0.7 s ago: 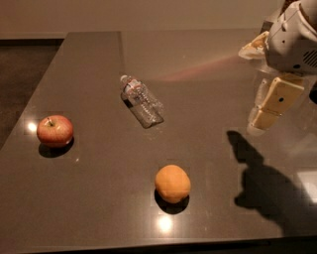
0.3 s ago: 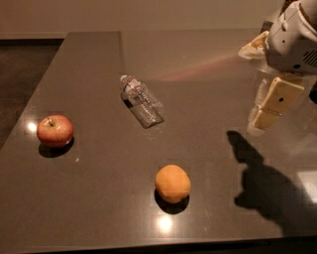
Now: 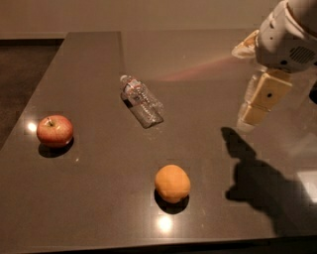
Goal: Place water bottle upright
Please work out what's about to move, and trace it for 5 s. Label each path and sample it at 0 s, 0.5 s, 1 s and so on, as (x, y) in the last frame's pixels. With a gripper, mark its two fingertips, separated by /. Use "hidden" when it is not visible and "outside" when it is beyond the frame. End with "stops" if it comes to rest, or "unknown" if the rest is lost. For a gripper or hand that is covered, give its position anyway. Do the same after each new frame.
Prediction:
clear plastic water bottle: (142, 98) (142, 98) (142, 98) (142, 98) (142, 98) (142, 98) (142, 98) (142, 97) (142, 89) (144, 75) (148, 63)
robot gripper: (243, 128)/(233, 53) (213, 120)/(213, 55) (185, 110)/(197, 55) (161, 99)/(182, 55) (142, 96)/(174, 60) (125, 97)/(166, 67) (118, 101)/(156, 75) (119, 102)/(146, 81) (123, 91)/(140, 76) (123, 76)/(138, 62) (128, 63)/(139, 48)

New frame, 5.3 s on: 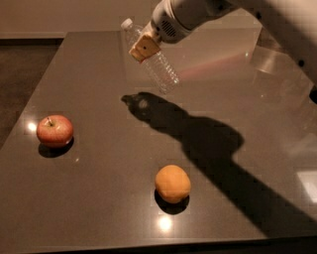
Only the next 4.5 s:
clear plastic water bottle: (151, 57) (152, 52) (153, 49) (157, 54) (161, 58) (165, 62) (167, 66) (167, 67) (167, 67) (168, 70)
robot gripper: (133, 57)/(141, 39) (134, 51)/(144, 29) (135, 47)/(149, 23) (143, 50)/(158, 28) (148, 52)/(164, 32) (151, 55)/(169, 36) (154, 58)/(171, 39) (153, 60)/(173, 40) (151, 65)/(176, 42) (145, 77)/(186, 37)

